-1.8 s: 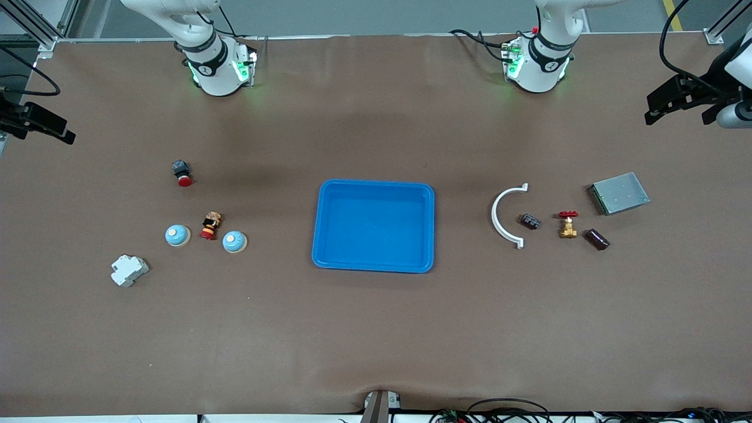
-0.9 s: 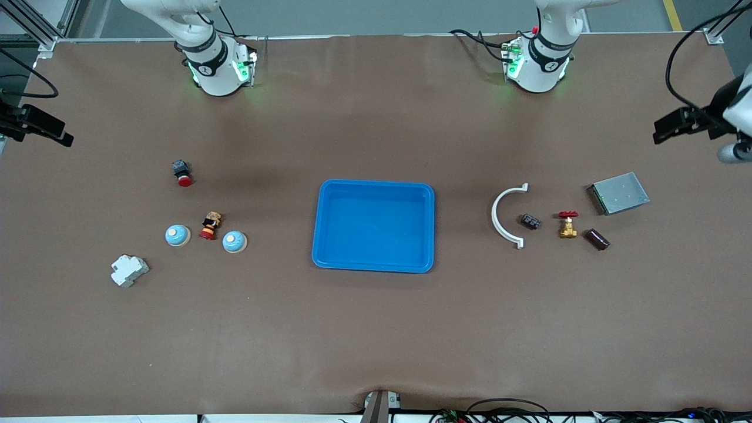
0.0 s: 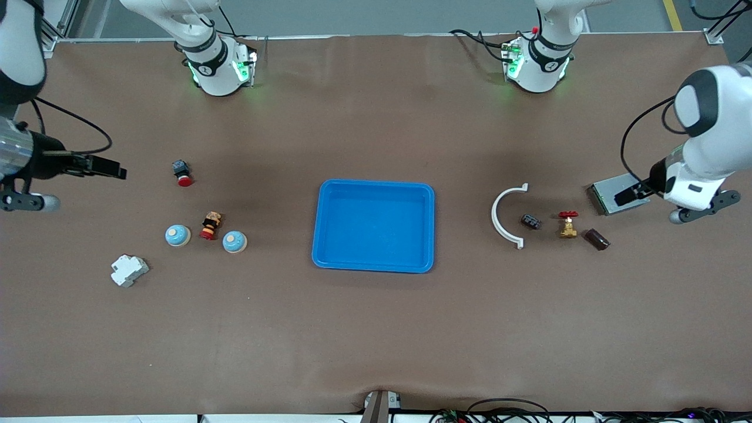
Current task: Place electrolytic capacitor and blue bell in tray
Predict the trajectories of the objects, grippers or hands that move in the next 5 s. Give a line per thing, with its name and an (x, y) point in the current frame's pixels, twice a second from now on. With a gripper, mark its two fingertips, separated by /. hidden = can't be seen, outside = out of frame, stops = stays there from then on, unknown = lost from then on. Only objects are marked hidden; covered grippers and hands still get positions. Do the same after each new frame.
dark brown electrolytic capacitor: (597, 239) (597, 239) (597, 239) (597, 239) (598, 240) (590, 241) (571, 242) (524, 238) (472, 227) (423, 217) (410, 215)
robot's left gripper: (620, 202)/(652, 188) (608, 229)/(630, 213) (601, 239)/(619, 225) (596, 247)/(611, 235) (602, 248)/(609, 242) (601, 249)/(608, 243) (574, 249)/(581, 242) (524, 248)/(531, 240) (475, 237)/(482, 229) (424, 226)/(430, 217) (412, 221)/(417, 212)
robot's right gripper: (86, 172)/(124, 174) (139, 197)/(176, 200) (169, 223)/(204, 226) (190, 238)/(223, 240) (201, 241)/(232, 243) (208, 240)/(238, 243) (212, 239)/(242, 242) (214, 238)/(244, 241) stops

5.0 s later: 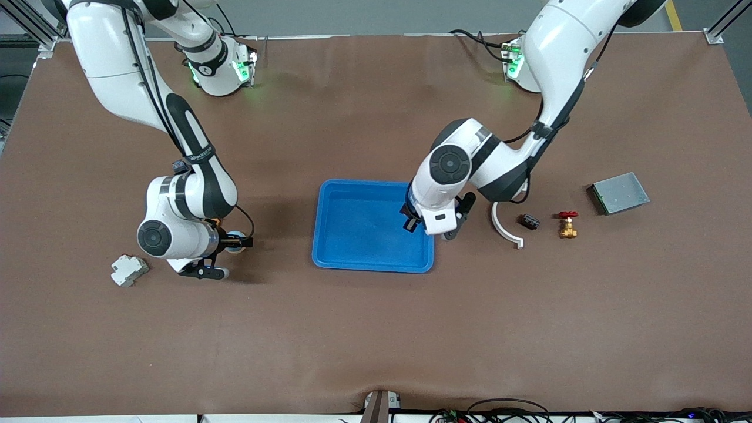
blue bell: (235, 242) (235, 242) (237, 239) (240, 234) (274, 220) (310, 211) (334, 205) (339, 206) (341, 210) stops
robot's left gripper: (412, 221)/(417, 212) (405, 213)/(409, 205) (406, 217)/(413, 203) (418, 235)/(430, 205) (486, 217)/(500, 183) (537, 213)/(554, 180) (547, 219)/(563, 190) (542, 228)/(555, 200) (533, 231)/(545, 207) (529, 229)/(539, 209) (531, 225)/(536, 215)
robot's right gripper: (220, 239)/(248, 242) (223, 240)/(247, 242) (227, 240)/(247, 241) (228, 233)/(249, 235) (266, 216)/(287, 222) (298, 207)/(318, 214) (326, 197)/(346, 204) (330, 200)/(350, 207) stops

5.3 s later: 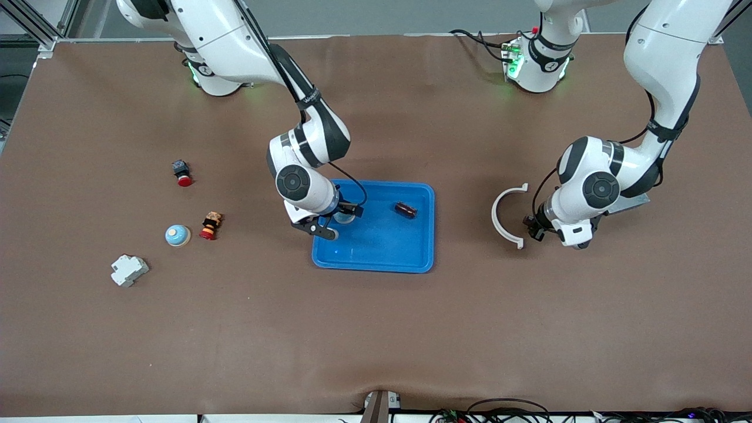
small black electrolytic capacitor: (531, 223) (525, 229) (509, 233) (479, 237) (441, 241) (420, 241) (416, 239) (415, 239) (413, 241) stops
robot's left gripper: (532, 228)/(536, 219) (528, 237)/(532, 227) (513, 239)/(516, 229) (471, 243)/(474, 233) (439, 251)/(441, 240) (420, 247)/(422, 236) (416, 243)/(418, 233) (414, 244)/(416, 234) (411, 255)/(416, 229) (434, 267)/(442, 235) (473, 266)/(482, 231)
robot's right gripper: (329, 203)/(356, 211) (326, 198)/(354, 206) (281, 183)/(315, 191) (225, 173)/(261, 176) (178, 172)/(216, 170) (146, 188)/(181, 180) (134, 204)/(168, 193) (143, 222)/(175, 209) (149, 229)/(179, 216) (154, 233)/(183, 221) (155, 237)/(184, 224)

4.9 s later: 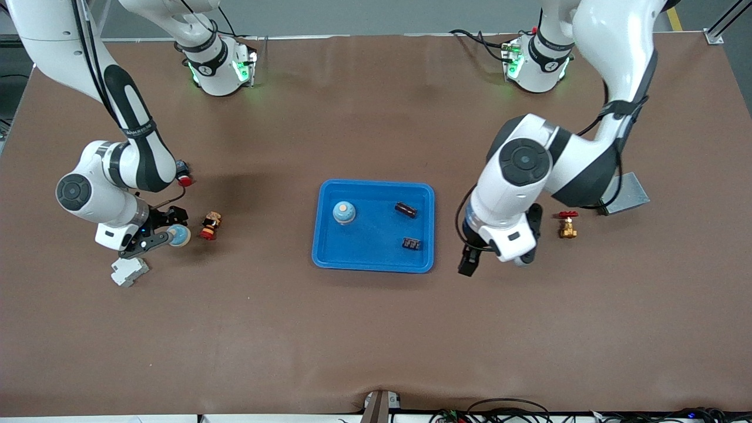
blue bell: (177, 235) (177, 235) (177, 235) (177, 235) (177, 235) (177, 235) (177, 235) (184, 234) (195, 232) (232, 228) (271, 225)
robot's left gripper: (463, 268)/(472, 233) (504, 256)/(519, 221) (545, 244)/(575, 215) (575, 227)/(614, 205) (602, 213)/(644, 196) (620, 199)/(666, 184) (626, 198)/(672, 182) (631, 196)/(678, 183) (638, 191)/(688, 182) (652, 185)/(703, 177) (655, 158)/(706, 153)
robot's right gripper: (155, 236)/(184, 224) (158, 236)/(186, 224) (160, 236)/(188, 224) (162, 239)/(190, 226) (163, 240)/(191, 227) (168, 239)/(187, 230) (168, 238)/(187, 229) (169, 236)/(188, 227) (186, 232)/(206, 226) (223, 224)/(245, 223) (263, 219)/(286, 221)

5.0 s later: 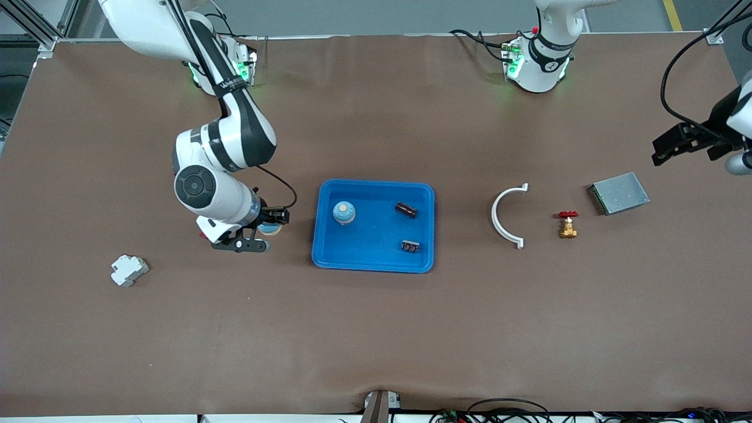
blue bell: (269, 224) (297, 230) (315, 236) (327, 242) (334, 241) stops
robot's left gripper: (656, 161)/(707, 155) (644, 131)/(695, 127) (641, 128)/(691, 125) (637, 130)/(686, 128) stops
robot's right gripper: (261, 219)/(284, 220) (289, 225)/(311, 227) (306, 231)/(328, 233) (318, 238)/(339, 239) (324, 236)/(345, 238) (328, 237)/(349, 238) (329, 238)/(350, 239) (329, 238)/(351, 239) (325, 238)/(355, 239) (310, 214)/(344, 215) (260, 187)/(298, 190)

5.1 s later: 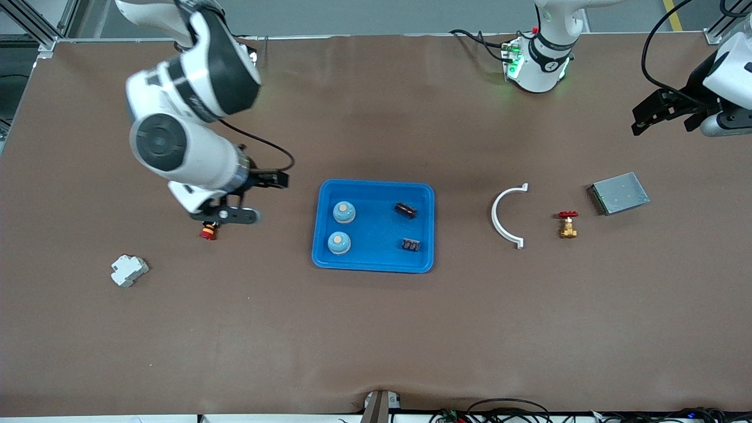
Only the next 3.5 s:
robot's right gripper: (244, 182)/(282, 184) (166, 167)/(207, 166) (111, 161)/(150, 159) (75, 160)/(113, 160) (69, 161)/(110, 162) (67, 161)/(111, 163) (61, 161)/(104, 163) (55, 161)/(99, 163)

